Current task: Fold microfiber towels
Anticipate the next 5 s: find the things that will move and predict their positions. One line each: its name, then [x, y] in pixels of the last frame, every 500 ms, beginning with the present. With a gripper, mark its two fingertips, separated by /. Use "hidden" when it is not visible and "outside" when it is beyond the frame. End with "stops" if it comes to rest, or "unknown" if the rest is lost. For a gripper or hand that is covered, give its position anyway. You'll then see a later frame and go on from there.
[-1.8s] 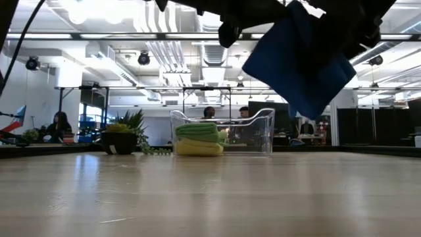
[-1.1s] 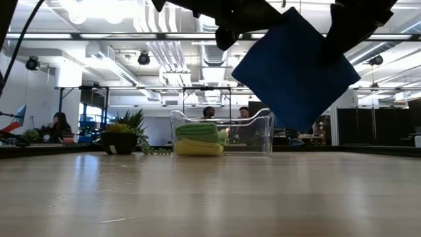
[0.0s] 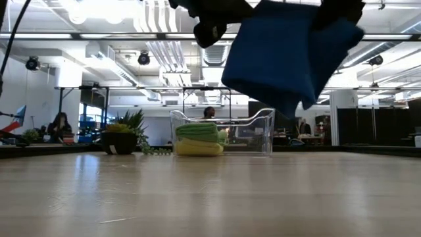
blue microfiber towel: [290, 53] [309, 92] [324, 163] [282, 154] [272, 158] [272, 158] [272, 158] [262, 158] [241, 158] [231, 157] [230, 157]
robot's left gripper: [251, 18]/[251, 18] [231, 6]/[231, 6] [237, 113]/[237, 113] [243, 114]/[243, 114] [209, 96]/[209, 96] [193, 97]/[193, 97] [266, 125]/[266, 125] [251, 164]/[251, 164] [230, 157]/[230, 157] [202, 128]/[202, 128] [192, 50]/[192, 50]
robot's right gripper: [316, 31]/[316, 31] outside [390, 173]/[390, 173] [324, 152]/[323, 153] [292, 108]/[295, 114] [313, 110]/[319, 125] [325, 128]/[333, 141] [322, 150]/[331, 161] [325, 161]/[334, 169] [322, 148]/[330, 157] [281, 100]/[288, 113]

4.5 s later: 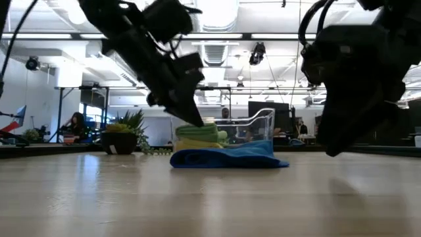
blue microfiber towel: [230, 157] [230, 157] [230, 157] [230, 157] [230, 157] [237, 157] [249, 157] [256, 157] [256, 157] [256, 157] [261, 150]
robot's left gripper: [201, 125]/[201, 125] [192, 43]/[192, 43] outside [133, 53]/[133, 53] [179, 96]/[179, 96] [196, 153]/[197, 152] [210, 171]/[217, 163] [212, 136]/[212, 136] [206, 105]/[206, 105] stops
robot's right gripper: [320, 146]/[329, 155] [275, 93]/[282, 107] [218, 31]/[224, 44] [272, 66]/[273, 76] [265, 105]/[267, 114] [247, 91]/[251, 101] [257, 71]/[260, 81] [271, 74]/[273, 83] [316, 117]/[303, 119] [307, 146]/[291, 143] [306, 172]/[291, 168]

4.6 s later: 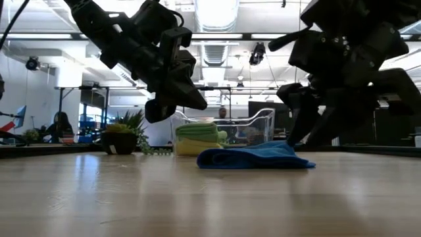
blue microfiber towel: [256, 157] [262, 148] [269, 140] [276, 131] [276, 133] [276, 135] [271, 115] [259, 100] [248, 96] [243, 93] [246, 86]
robot's left gripper: [204, 106]/[204, 106] [203, 107]/[203, 107] [203, 107]/[203, 107] [215, 90]/[215, 90] [216, 82]/[216, 82] [215, 87]/[215, 87] [230, 28]/[230, 28] [234, 32]/[236, 23] [240, 43]/[247, 29] [240, 58]/[252, 46] [227, 80]/[238, 72]
robot's right gripper: [307, 149]/[291, 145] [302, 172]/[293, 169] [294, 119]/[294, 119] [275, 76]/[275, 76] [288, 119]/[288, 119] [289, 104]/[289, 104] [261, 55]/[261, 55] [255, 30]/[255, 30] [251, 24]/[251, 24] [249, 27]/[249, 27] [246, 19]/[246, 19]

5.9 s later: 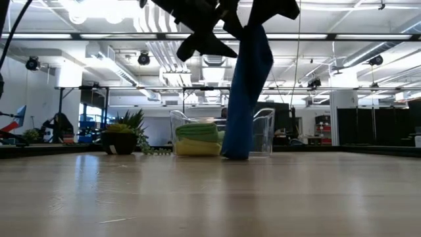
blue microfiber towel: [247, 91] [252, 80] [257, 70] [266, 61] [271, 58] [269, 65] [261, 103] [255, 131] [250, 120] [245, 124] [260, 152]
robot's left gripper: [236, 54]/[248, 43] [235, 67]/[248, 57] [231, 83]/[245, 74] [232, 93]/[244, 86] [222, 104]/[223, 103] [181, 73]/[181, 73] [167, 91]/[167, 91] [149, 139]/[149, 139] [163, 98]/[163, 98] [164, 116]/[164, 116] [153, 121]/[149, 116]
robot's right gripper: [249, 30]/[249, 30] [255, 19]/[255, 19] outside outside outside [328, 13]/[328, 13] [313, 69]/[313, 69] [339, 111]/[339, 111] [312, 81]/[312, 81] [314, 97]/[314, 97] [369, 140]/[366, 141]

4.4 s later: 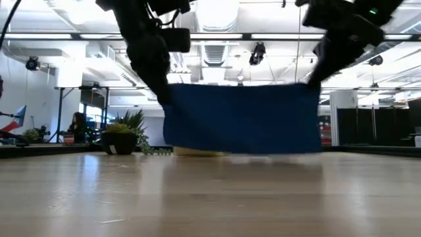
blue microfiber towel: [242, 118] [257, 146] [260, 163] [258, 167] [247, 166] [239, 166] [237, 166] [235, 166] [230, 166] stops
robot's left gripper: [168, 105]/[168, 105] [150, 127]/[148, 126] [135, 121]/[123, 104] [158, 140]/[153, 133] [137, 163]/[134, 160] [133, 140]/[130, 135] [124, 157]/[133, 145] [127, 165]/[138, 152] [135, 149]/[146, 137] [168, 128]/[172, 118] [144, 163]/[143, 159]
robot's right gripper: [306, 88]/[306, 88] [355, 132]/[354, 132] [363, 83]/[349, 93] [344, 116]/[340, 122] [374, 153]/[370, 155] [283, 87]/[282, 91] [232, 48]/[232, 53] [267, 50]/[267, 54] [264, 121]/[263, 125] [266, 138]/[265, 143] [283, 151]/[283, 155]

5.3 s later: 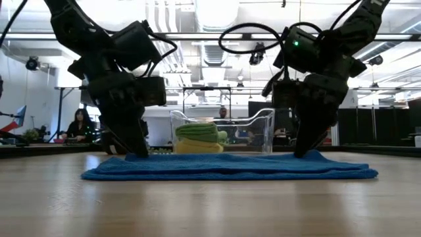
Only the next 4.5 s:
blue microfiber towel: [229, 166] [226, 167] [219, 158] [216, 147] [218, 148] [220, 154] [221, 157] stops
robot's left gripper: [140, 165]/[138, 161] [126, 166]/[126, 166] [131, 158]/[131, 158] [147, 122]/[147, 122] [127, 138]/[127, 138] [123, 157]/[123, 157] [129, 138]/[124, 133] [120, 148]/[123, 140] [109, 166]/[116, 155] [112, 162]/[119, 152]
robot's right gripper: [296, 159]/[296, 163] [306, 161]/[305, 163] [287, 151]/[287, 151] [285, 126]/[285, 126] [303, 136]/[303, 136] [311, 149]/[311, 149] [313, 124]/[310, 129] [244, 105]/[244, 112] [209, 148]/[210, 150] [209, 143]/[210, 145]

